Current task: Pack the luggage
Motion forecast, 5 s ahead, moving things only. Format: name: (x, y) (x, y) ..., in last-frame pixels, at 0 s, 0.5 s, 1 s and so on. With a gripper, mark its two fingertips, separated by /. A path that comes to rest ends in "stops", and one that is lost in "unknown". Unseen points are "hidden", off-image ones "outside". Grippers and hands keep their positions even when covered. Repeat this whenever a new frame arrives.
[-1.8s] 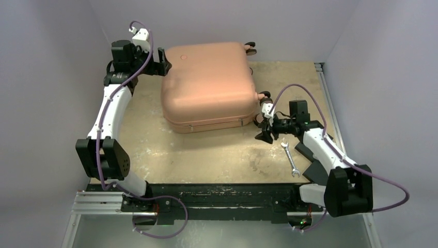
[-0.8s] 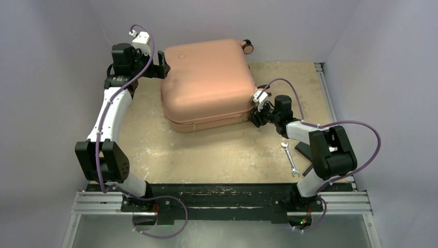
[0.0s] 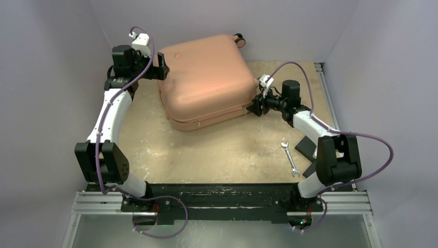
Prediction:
robot's left gripper: (150, 65)/(169, 69) (152, 65)/(170, 69) (153, 65)/(171, 68) (183, 64)/(199, 72) (218, 79)/(231, 92) (216, 79)/(229, 93) (217, 78)/(230, 93) (234, 48)/(250, 61) (246, 44)/(263, 55) (253, 42)/(267, 53) (256, 44)/(267, 58)
robot's right gripper: (246, 108)/(252, 101) (241, 116)/(245, 113) (241, 113)/(242, 112) (250, 108)/(250, 108) (253, 107)/(254, 106) (258, 103)/(258, 103) (261, 98)/(261, 98) stops

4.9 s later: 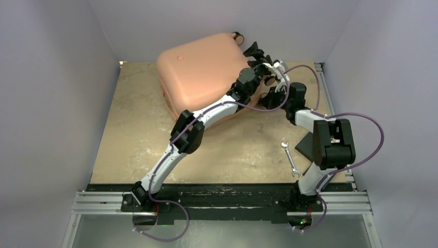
pink hard-shell suitcase: (209, 82) (206, 82) (203, 83) (201, 83) (203, 83) (204, 82) (204, 82) (204, 84) (202, 88) (200, 91) (197, 95)
robot's left gripper: (256, 43)/(267, 57) (257, 49)/(266, 64) (250, 52)/(259, 66) (251, 69)/(257, 83) (248, 65)/(256, 80) (239, 41)/(253, 52) (249, 34)/(260, 46) (267, 52)/(268, 65) (267, 68)/(266, 83) (263, 79)/(263, 94) (255, 101)/(254, 116)
robot's right gripper: (262, 100)/(262, 100) (261, 102)/(261, 102) (254, 100)/(255, 100) (257, 92)/(257, 92) (259, 91)/(259, 91) (263, 92)/(263, 92) (264, 93)/(264, 93) (266, 98)/(266, 98) (261, 107)/(261, 107) (260, 109)/(260, 109) (280, 93)/(280, 93)

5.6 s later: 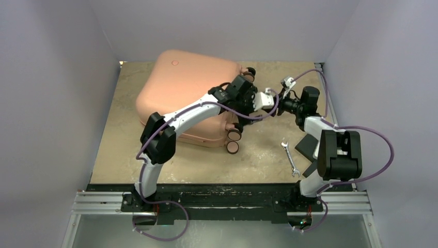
robot's left gripper: (249, 105)/(252, 124) (209, 39)/(228, 56) (115, 59)/(140, 63) (110, 89)/(131, 91) (112, 90)/(133, 91) (110, 96)/(131, 93) (111, 96)/(131, 90) stops
robot's right gripper: (261, 106)/(266, 101) (249, 121)/(253, 113) (234, 116)/(236, 112) (230, 109)/(232, 106) (230, 105)/(234, 101) (245, 114)/(251, 106) (238, 134)/(242, 123) (233, 138)/(236, 126) (228, 132)/(233, 122) (229, 129)/(230, 126) (231, 129)/(232, 127)

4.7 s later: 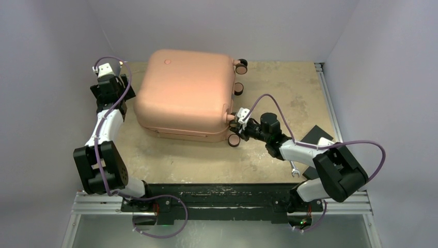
robot's left gripper: (109, 98)/(128, 90) (113, 87)/(133, 81) (115, 64)/(136, 59) (127, 59)/(147, 56) (142, 55)/(162, 54) stops
robot's right gripper: (229, 129)/(230, 127) (232, 129)/(232, 127) (231, 128)/(233, 123) (235, 128)/(240, 119) (235, 134)/(239, 123) (232, 130)/(236, 120) (232, 124)/(233, 121) (232, 124)/(232, 123) (231, 125)/(235, 118) (231, 126)/(234, 120) (232, 125)/(233, 123)

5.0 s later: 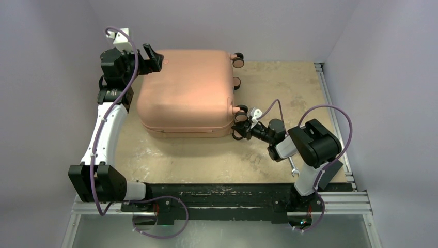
robot's left gripper: (143, 57)/(162, 55) (143, 57)/(162, 55) (144, 57)/(163, 56) (146, 57)/(164, 57) (147, 57)/(166, 56) (148, 59)/(166, 59) (148, 61)/(166, 60) (153, 60)/(170, 61) (181, 53)/(195, 59) (207, 57)/(219, 66) (215, 59)/(226, 68)
robot's right gripper: (232, 125)/(233, 123) (232, 126)/(233, 124) (234, 129)/(235, 127) (242, 112)/(247, 106) (233, 127)/(238, 119) (230, 126)/(235, 119) (232, 123)/(234, 121) (233, 120)/(234, 118) (238, 115)/(239, 114) (244, 108)/(248, 104) (240, 118)/(242, 112)

